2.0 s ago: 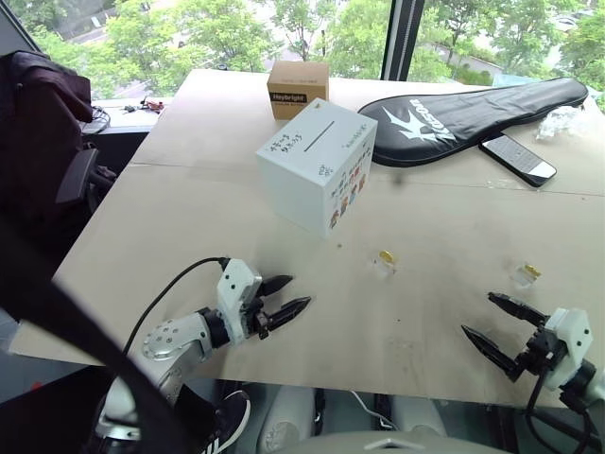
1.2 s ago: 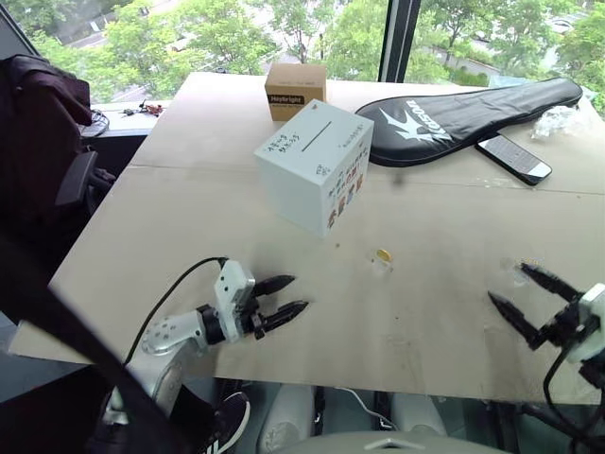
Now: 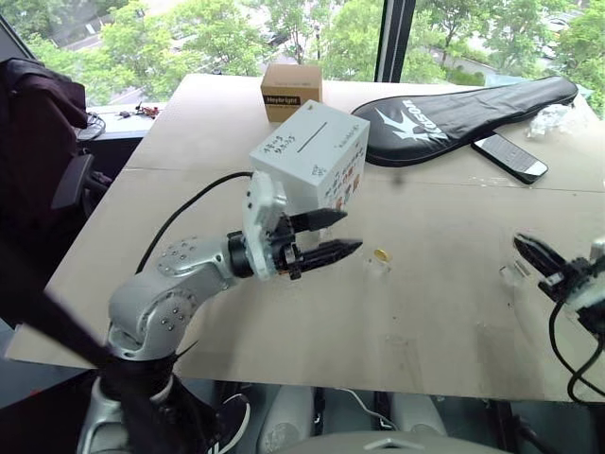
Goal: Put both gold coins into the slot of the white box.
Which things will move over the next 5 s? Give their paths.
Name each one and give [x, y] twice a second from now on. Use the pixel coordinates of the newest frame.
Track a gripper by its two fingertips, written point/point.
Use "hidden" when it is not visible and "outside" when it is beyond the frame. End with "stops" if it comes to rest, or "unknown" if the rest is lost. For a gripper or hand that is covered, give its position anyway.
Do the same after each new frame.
gold coin: [518, 242] [422, 144] [396, 136] [390, 140] [386, 142] [384, 148] [321, 102] [320, 124] [315, 130] [312, 134] hidden
left gripper: [348, 214]/[363, 242] [377, 156]/[386, 155] [373, 135]/[381, 134] [376, 134]/[382, 133] [380, 139]/[384, 140] [376, 145]/[379, 147] [319, 99]/[322, 102] [318, 121]/[322, 124] [313, 127]/[317, 130] [310, 131]/[314, 134] [302, 131]/[312, 143]
right gripper: [514, 239]/[518, 234] [423, 135]/[425, 131] [398, 128]/[401, 122] [391, 130]/[394, 125] [387, 131]/[389, 126] [394, 147]/[395, 131] [441, 185]/[457, 166] [435, 189]/[451, 166] [433, 187]/[450, 165] [433, 182]/[449, 159] [423, 195]/[439, 172]

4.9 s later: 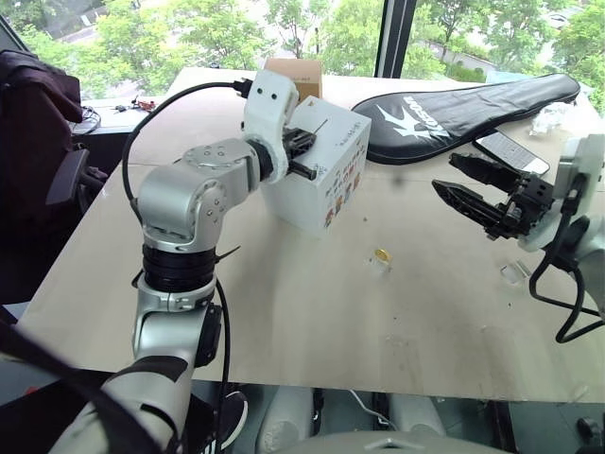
gold coin: [382, 256] [374, 254] [376, 252] [374, 249] [368, 204] [387, 222] [382, 213] [357, 170] [343, 139] [332, 110] [320, 98]
clear plastic coin stand: [379, 266] [371, 263] [374, 260] [374, 258] [362, 214] [382, 235] [391, 243] [392, 239] stops
left gripper: [309, 131]/[317, 137] [282, 131]/[301, 157] [276, 194]/[291, 228] [279, 217]/[291, 250] [307, 180]/[319, 196] [315, 178]/[329, 188] [319, 169]/[331, 181] [326, 143]/[335, 153] [328, 127]/[334, 136] [324, 103]/[329, 109] [317, 96]/[322, 98]
right gripper: [432, 182]/[448, 159] [398, 231]/[415, 209] [378, 248]/[388, 233] [371, 248]/[375, 242] [365, 205]/[369, 200] [384, 223]/[387, 218] [380, 213]/[383, 208] [358, 169]/[362, 165] [354, 148]/[360, 143] [372, 151]/[384, 142] [391, 158]/[412, 139]

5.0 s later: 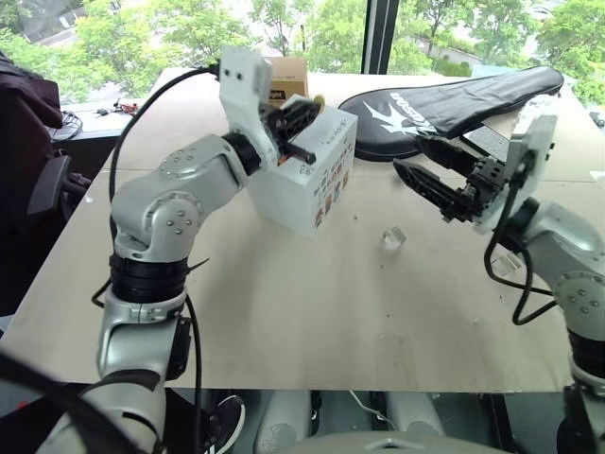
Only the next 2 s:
gold coin: [318, 104] [303, 123] hidden hidden hidden
left gripper: [316, 102]/[320, 105] [302, 121]/[306, 124] [293, 126]/[301, 131] [282, 126]/[300, 134] [275, 154]/[296, 169]
right gripper: [393, 161]/[415, 138] [393, 189]/[409, 158] [400, 200]/[415, 168] [412, 209]/[429, 179] [433, 242]/[450, 218]

